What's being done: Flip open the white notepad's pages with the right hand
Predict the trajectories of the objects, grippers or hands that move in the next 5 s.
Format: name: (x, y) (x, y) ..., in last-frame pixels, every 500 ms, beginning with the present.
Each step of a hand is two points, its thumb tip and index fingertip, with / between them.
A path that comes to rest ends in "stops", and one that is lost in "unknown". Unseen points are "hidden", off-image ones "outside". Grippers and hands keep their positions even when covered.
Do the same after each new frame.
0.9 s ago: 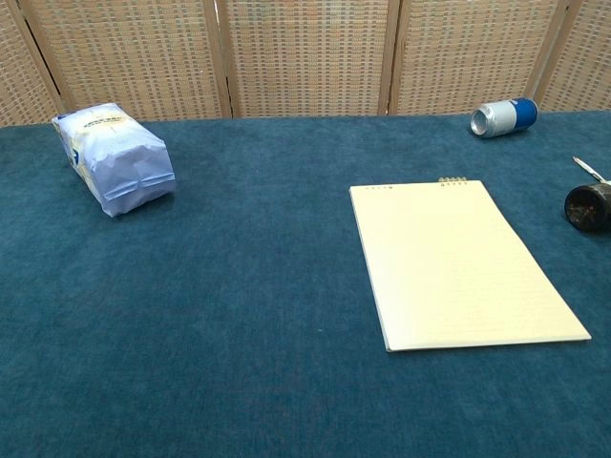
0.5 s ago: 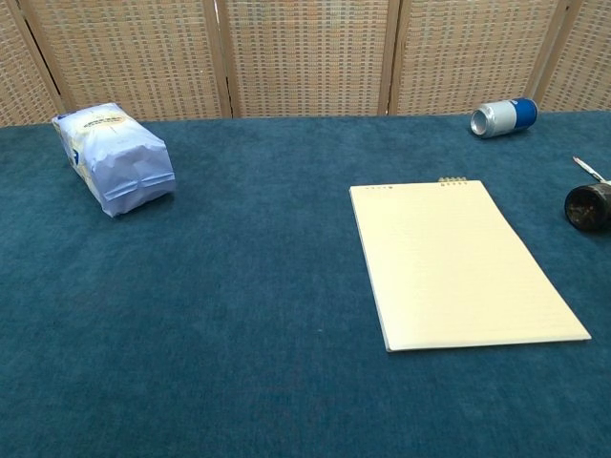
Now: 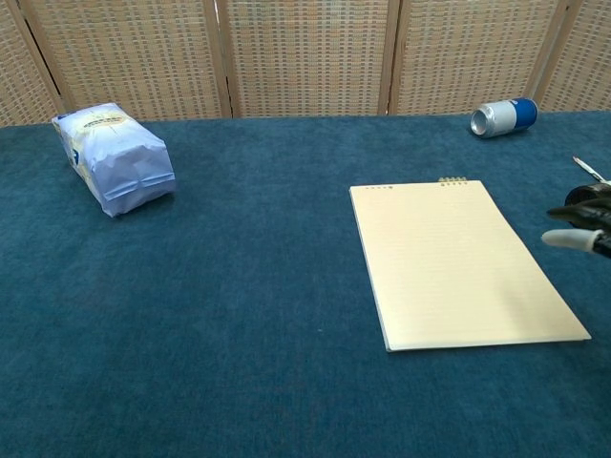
white spiral notepad with cream cover: (458, 264) (458, 264) (458, 264) (458, 264) (456, 262) (442, 250) (426, 236) (418, 228) (416, 230) (423, 244) (438, 289)
right robot hand: (609, 319)/(543, 238) (587, 343)/(505, 266) (568, 355)/(485, 279) (554, 351)/(475, 277) (542, 344)/(467, 272) (517, 314)/(454, 247) (480, 278)/(429, 215) (454, 250)/(407, 192) (450, 235)/(418, 194) (470, 240)/(456, 212) (519, 267)/(500, 231)

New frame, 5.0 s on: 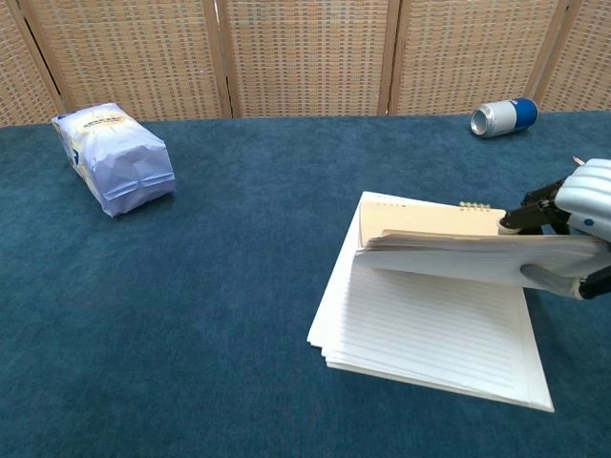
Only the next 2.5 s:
white spiral notepad with cream cover: (438, 294) (441, 336) (452, 260) (456, 268) (456, 276) (452, 281)
right robot hand: (522, 269)/(502, 232) (547, 284)/(519, 237) (510, 137)/(516, 84) (535, 134)/(529, 76) (575, 127)/(554, 75) (609, 119)/(581, 82)

